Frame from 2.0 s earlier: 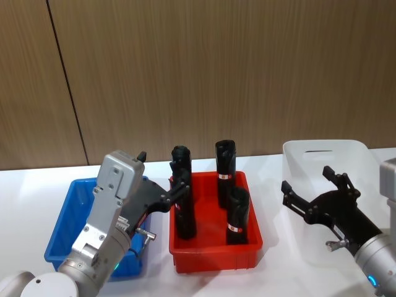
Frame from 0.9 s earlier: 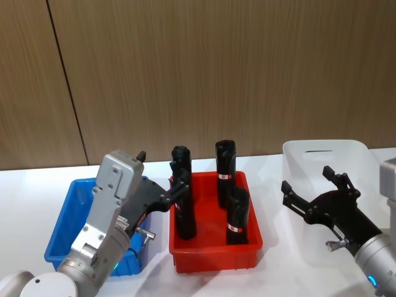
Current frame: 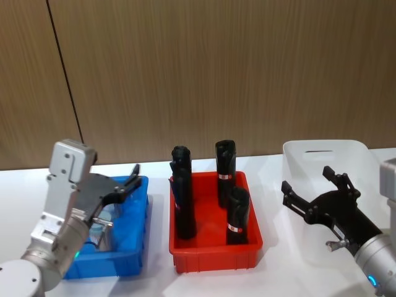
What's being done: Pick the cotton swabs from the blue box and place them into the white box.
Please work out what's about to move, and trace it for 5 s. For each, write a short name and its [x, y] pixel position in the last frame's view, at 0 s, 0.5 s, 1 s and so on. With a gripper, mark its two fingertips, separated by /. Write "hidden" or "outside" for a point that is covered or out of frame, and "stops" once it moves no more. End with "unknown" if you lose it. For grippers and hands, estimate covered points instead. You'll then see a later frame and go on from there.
cotton swab jar with blue lid: [101, 232] [101, 232] [101, 232] [101, 232] [101, 232] [101, 232] [101, 232] [101, 231] [100, 230] [106, 209] [115, 191]
robot's left gripper: [93, 159]/[134, 171] [72, 176]/[111, 184] [68, 192]/[106, 197] [72, 208]/[109, 211] [73, 216]/[109, 220] [77, 221]/[112, 224] [83, 221]/[117, 225] [84, 224]/[115, 228] [88, 222]/[110, 226] [90, 203]/[113, 207] [102, 177]/[124, 185]

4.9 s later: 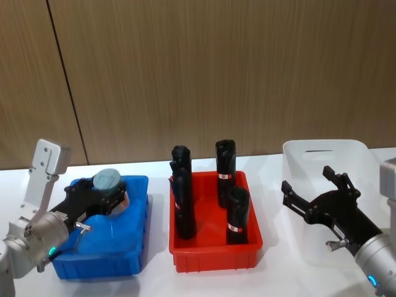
cotton swab jar with blue lid: [111, 192] [129, 188] [147, 185] [157, 189] [161, 199] [167, 208] [170, 213] stops
robot's left gripper: [98, 182]/[121, 189] [115, 167]/[136, 178] [136, 166]/[153, 181] [149, 175]/[163, 194] [152, 181]/[164, 202] [160, 190]/[171, 212] [163, 194]/[174, 217] stops
robot's right gripper: [284, 183]/[324, 168] [284, 183]/[324, 168] [284, 183]/[324, 168] [284, 183]/[324, 168] [284, 183]/[324, 168] [284, 183]/[324, 168] [284, 183]/[323, 168] [272, 191]/[309, 171] [254, 207]/[286, 180] [231, 221]/[258, 190] [209, 232]/[234, 199]

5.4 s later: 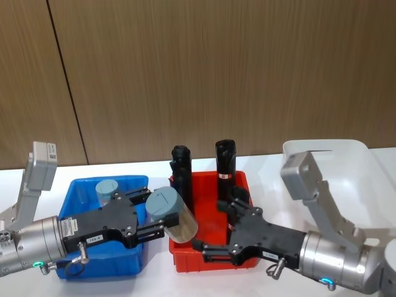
cotton swab jar with blue lid: [171, 215] [171, 215] [171, 215] [171, 215] [170, 214] [170, 214] [170, 214] [182, 207] [207, 193] [258, 163] [293, 156]
robot's right gripper: [193, 241]/[217, 205] [175, 244]/[198, 206] [164, 246]/[186, 206] [157, 246]/[179, 205] [153, 247]/[175, 204] [157, 236]/[173, 205] [158, 232]/[172, 205] [162, 228]/[176, 201] [193, 209]/[208, 186] [242, 178]/[260, 159] [285, 156]/[304, 142]

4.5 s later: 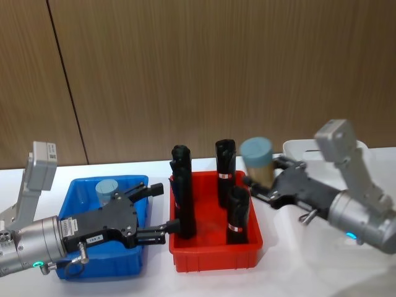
cotton swab jar with blue lid: [258, 163] [293, 156] [322, 152] [333, 174] [353, 226] [357, 226] [357, 226] [357, 226] hidden hidden hidden
robot's left gripper: [161, 190]/[177, 225] [161, 190]/[177, 225] [161, 190]/[177, 225] [161, 191]/[177, 225] [161, 191]/[177, 225] [163, 188]/[182, 221] [165, 184]/[190, 213] [164, 178]/[193, 205] [160, 172]/[193, 196] [153, 165]/[190, 186] [144, 159]/[184, 177]
robot's right gripper: [242, 178]/[260, 159] [285, 156]/[304, 142] [308, 161]/[327, 150] [313, 170]/[335, 159] [313, 173]/[343, 158] [307, 175]/[339, 160] [297, 179]/[330, 163] [289, 181]/[325, 166] [285, 182]/[324, 168] stops

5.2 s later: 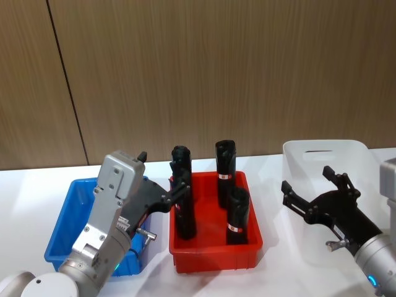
black roll of garbage bags: [238, 217] [238, 217] [238, 217] [238, 217] [238, 217] [238, 217] [238, 217] [238, 212] [239, 202] [239, 193] [259, 156]
robot's right gripper: [284, 183]/[324, 168] [284, 183]/[324, 168] [270, 194]/[307, 177] [253, 206]/[286, 187] [242, 212]/[272, 193] [232, 215]/[260, 196] [223, 213]/[251, 193] [222, 206]/[243, 193] [226, 199]/[238, 191] [232, 171]/[243, 165] [256, 132]/[267, 127]

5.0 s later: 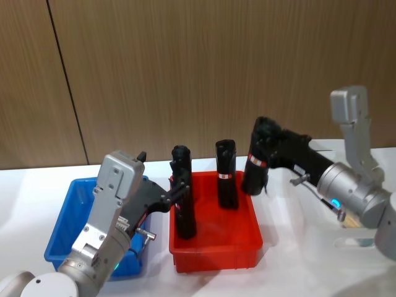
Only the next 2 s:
black roll of garbage bags: [259, 156] [293, 135] [307, 146] [321, 157] [322, 173]
robot's right gripper: [256, 132]/[267, 127] [291, 113]/[303, 108] [308, 122]/[321, 118] [317, 135]/[330, 131] [313, 146]/[334, 140]

